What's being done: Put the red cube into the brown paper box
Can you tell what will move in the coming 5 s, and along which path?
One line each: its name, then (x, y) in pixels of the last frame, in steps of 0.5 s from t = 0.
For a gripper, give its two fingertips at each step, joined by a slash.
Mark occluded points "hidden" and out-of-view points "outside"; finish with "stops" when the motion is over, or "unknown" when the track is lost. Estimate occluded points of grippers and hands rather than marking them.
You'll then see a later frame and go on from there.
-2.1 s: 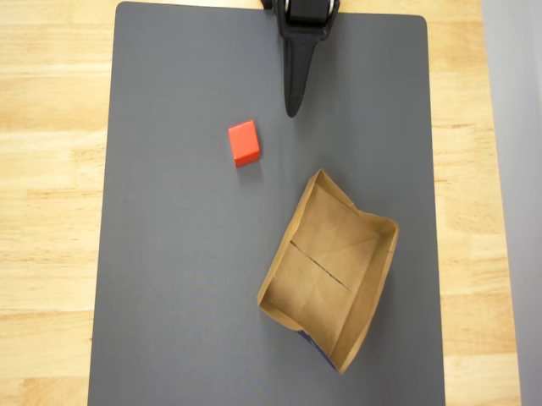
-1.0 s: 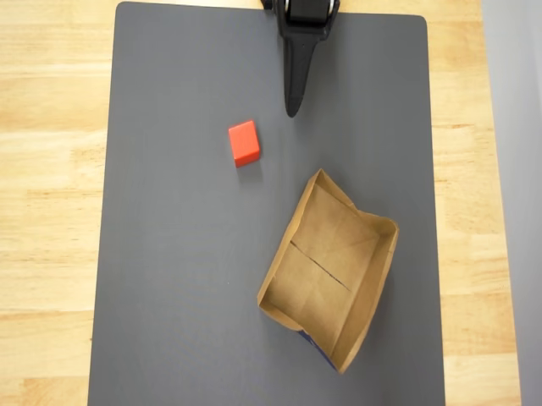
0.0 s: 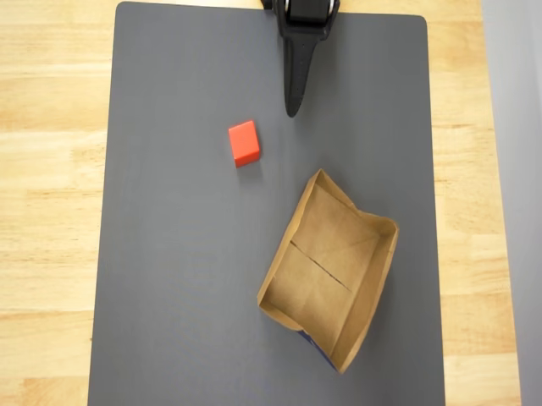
black robot gripper: (291, 115)/(290, 108) (291, 115)/(290, 108) (291, 115)/(290, 108) (291, 115)/(290, 108) (277, 117)/(284, 103) (252, 119)/(272, 95) (230, 121)/(262, 89) (217, 132)/(251, 100) (207, 152)/(241, 116) (222, 175)/(242, 125) (244, 191)/(242, 128)

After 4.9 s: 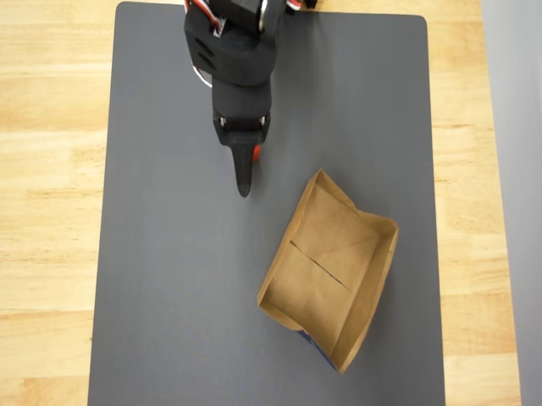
red cube: (244, 143) (244, 143) (244, 143) (244, 143) hidden (217, 174) (230, 205) (301, 234) (334, 244) (313, 264) (294, 280)
black robot gripper: (244, 195)/(243, 129) (246, 174)/(237, 124) (252, 169)/(239, 124) (254, 166)/(240, 126) (248, 160)/(239, 128) (223, 191)/(223, 157) (226, 236)/(232, 197) (296, 260)/(300, 222) (335, 272)/(333, 233) (341, 286)/(339, 228) (308, 232)/(308, 188)

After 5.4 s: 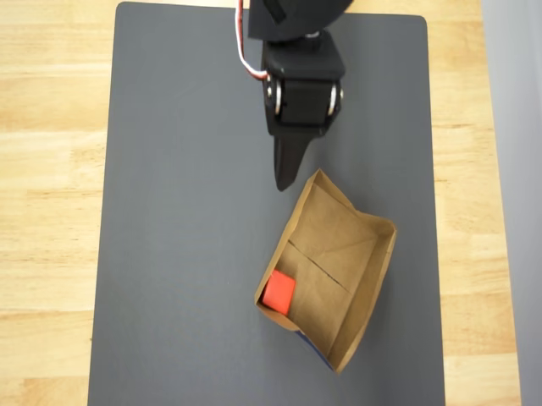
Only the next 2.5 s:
black robot gripper: (281, 189)/(284, 156) (281, 164)/(283, 141) (281, 139)/(282, 125) (283, 126)/(283, 117) (287, 121)/(286, 114) (290, 117)/(290, 110)

